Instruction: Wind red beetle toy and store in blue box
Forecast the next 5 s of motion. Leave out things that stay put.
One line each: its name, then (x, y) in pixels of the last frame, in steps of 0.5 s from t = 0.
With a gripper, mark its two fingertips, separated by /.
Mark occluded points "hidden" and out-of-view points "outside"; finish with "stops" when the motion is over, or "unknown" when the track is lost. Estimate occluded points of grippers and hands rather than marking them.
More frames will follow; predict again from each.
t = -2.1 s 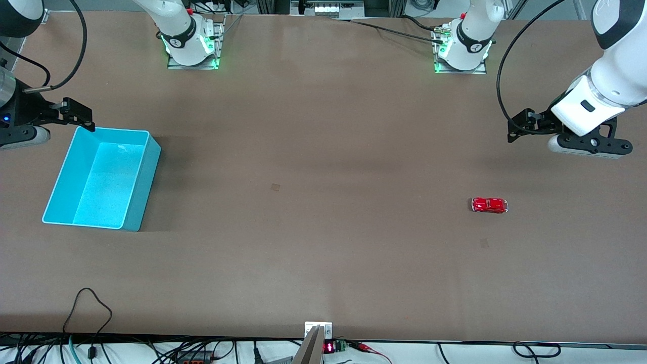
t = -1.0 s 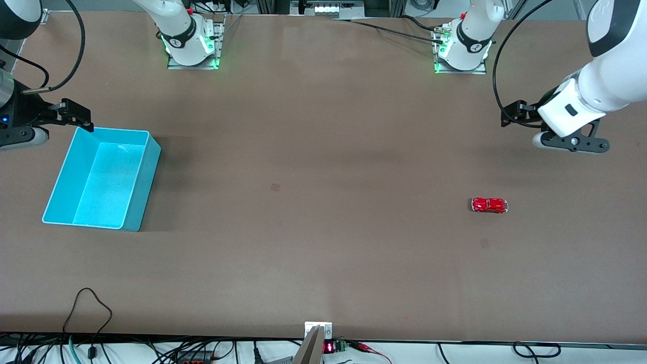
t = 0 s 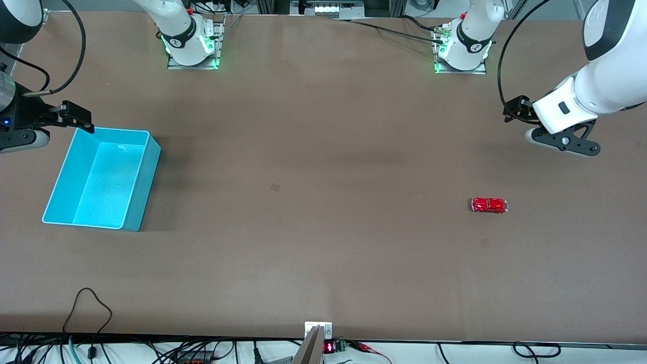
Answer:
red beetle toy car: (489, 205) (489, 205) (489, 205) (489, 205) (489, 205) (490, 205) (499, 205) (524, 205) (535, 204) (519, 203) (426, 199)
robot's left gripper: (508, 118)/(544, 128) (523, 118)/(546, 146) (511, 163)/(522, 193) (501, 178)/(508, 205) (494, 188)/(499, 212) (491, 197)/(492, 209) (496, 198)/(496, 209) (533, 198)/(534, 209) (543, 198)/(545, 208) (544, 190)/(548, 215) (548, 177)/(551, 206)

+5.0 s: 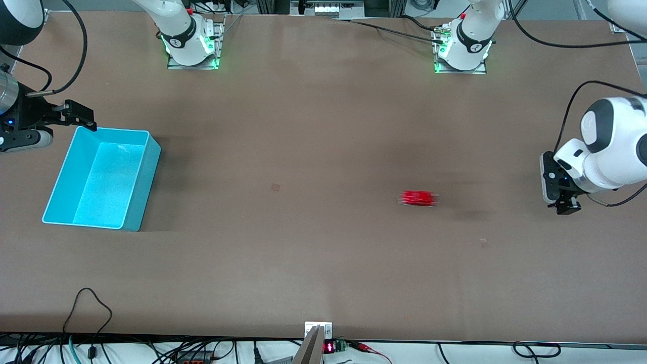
red beetle toy car: (418, 198) (274, 188) (238, 186) (202, 183) (176, 181) stops
robot's left gripper: (548, 176)/(551, 205) (546, 160)/(557, 190) (555, 144)/(574, 173) (534, 131)/(560, 157) (508, 126)/(542, 139) (517, 132)/(554, 135) (518, 120)/(556, 123) (520, 130)/(558, 133) stops
robot's right gripper: (54, 134)/(93, 128) (59, 132)/(98, 125) (79, 133)/(116, 123) (96, 149)/(130, 140) (127, 165)/(157, 158) (156, 179)/(184, 168) (164, 184)/(182, 163) (167, 184)/(177, 160) (171, 190)/(179, 167) (172, 190)/(178, 170) (174, 187)/(178, 176)

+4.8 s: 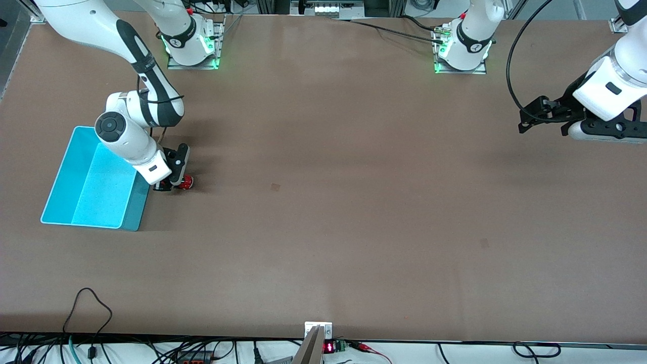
red beetle toy car: (176, 181) (178, 184) (188, 191) (156, 185) (123, 178) (106, 170) (106, 168) (109, 168) (115, 169) stops
robot's right gripper: (174, 187)/(178, 175) (175, 189)/(178, 178) (183, 197)/(190, 187) (168, 198)/(179, 190) (116, 184)/(130, 181) (90, 171)/(103, 172) (98, 170)/(110, 172) (100, 169)/(113, 171) (96, 170)/(121, 173) (79, 171)/(109, 174) (54, 160)/(90, 160)

